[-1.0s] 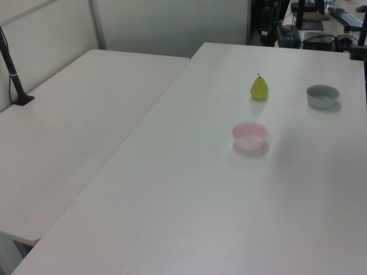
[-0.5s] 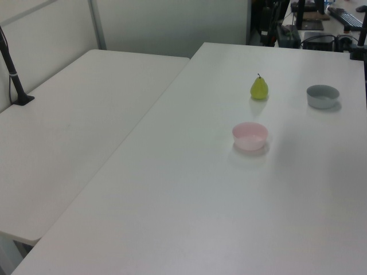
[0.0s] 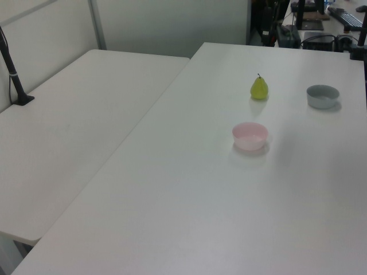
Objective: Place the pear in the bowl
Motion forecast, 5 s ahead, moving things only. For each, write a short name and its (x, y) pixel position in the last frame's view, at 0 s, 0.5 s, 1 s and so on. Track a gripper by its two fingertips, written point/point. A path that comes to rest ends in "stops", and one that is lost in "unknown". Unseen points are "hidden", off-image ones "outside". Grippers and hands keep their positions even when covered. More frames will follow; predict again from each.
green pear: (259, 89) (259, 89) (259, 89) (259, 89) (259, 89) (259, 89) (259, 89) (259, 88) (261, 81) (267, 64) (270, 50)
gripper: (269, 33)/(265, 42) (271, 29)/(272, 39) (278, 26)/(280, 36) (273, 33)/(272, 44) (266, 52)/(261, 63) (262, 69)/(257, 81) (264, 78)/(260, 90) (264, 82)/(261, 92) (265, 77)/(262, 87) (270, 59)/(268, 68) (274, 44)/(273, 52)

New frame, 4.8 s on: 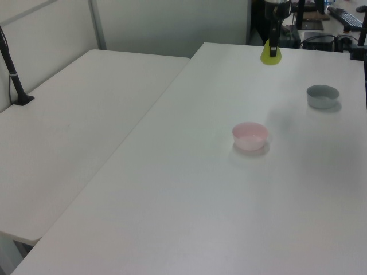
green pear: (271, 53) (268, 50) (262, 62) (256, 79) (251, 102) (248, 119) (247, 128) (248, 132) stops
gripper: (275, 48)/(273, 56) (273, 42)/(272, 49) (268, 46)/(267, 53) (260, 77)/(258, 85) (255, 96)/(253, 105) (251, 114)/(249, 123) (250, 122)/(249, 132) (250, 126)/(250, 137) (251, 121)/(248, 136) (252, 102)/(247, 115) (270, 62)/(263, 73)

